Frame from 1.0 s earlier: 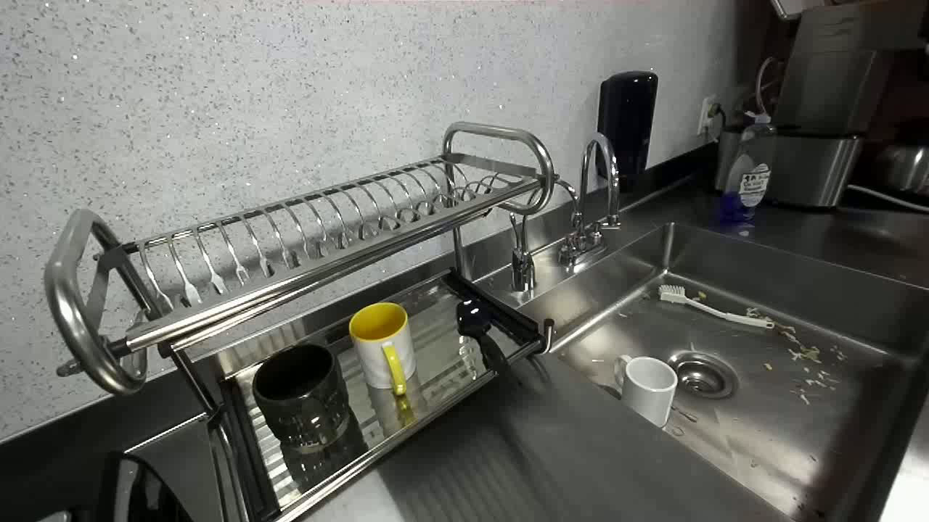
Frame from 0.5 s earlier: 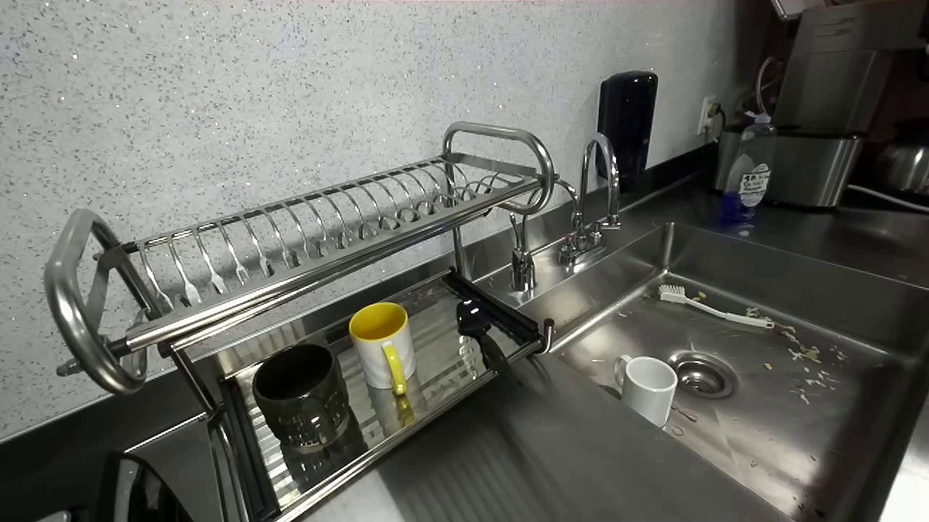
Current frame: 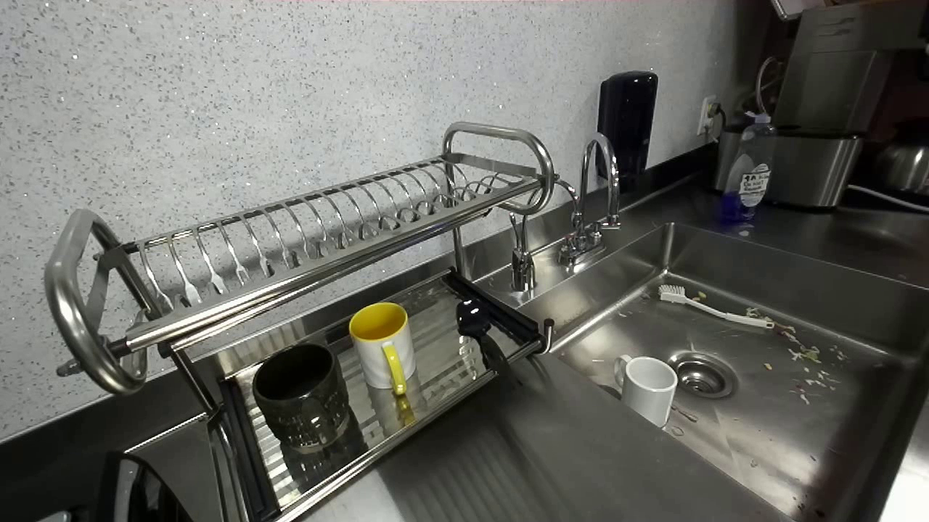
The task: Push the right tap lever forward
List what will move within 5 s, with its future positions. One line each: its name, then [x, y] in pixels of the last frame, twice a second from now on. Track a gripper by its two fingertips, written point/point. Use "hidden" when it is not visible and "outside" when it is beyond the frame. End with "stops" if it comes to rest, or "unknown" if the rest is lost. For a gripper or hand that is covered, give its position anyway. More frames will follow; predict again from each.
gripper: outside [866, 82]/[834, 91] [784, 139]/[755, 152] [780, 144]/[751, 157] [730, 169]/[715, 183] [679, 189]/[666, 204] [660, 194]/[646, 208] [654, 203]/[644, 213] [637, 219]/[635, 221] [628, 225]/[628, 225] [623, 222]/[622, 222]

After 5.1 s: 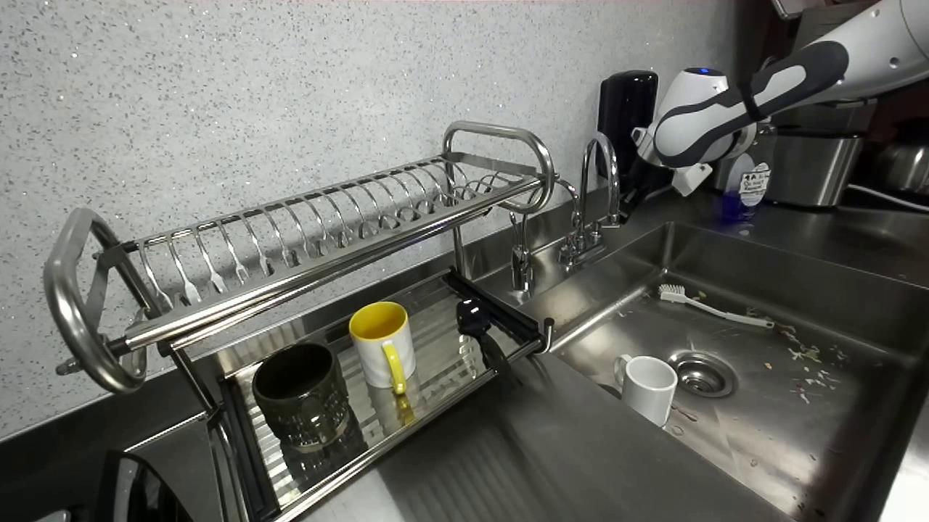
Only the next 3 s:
gripper: [623, 222]/[622, 222] [622, 222]/[622, 222] [619, 219]/[619, 219] [616, 217]/[616, 218] [617, 211]/[617, 211] [637, 198]/[637, 199] [671, 200]/[670, 200]

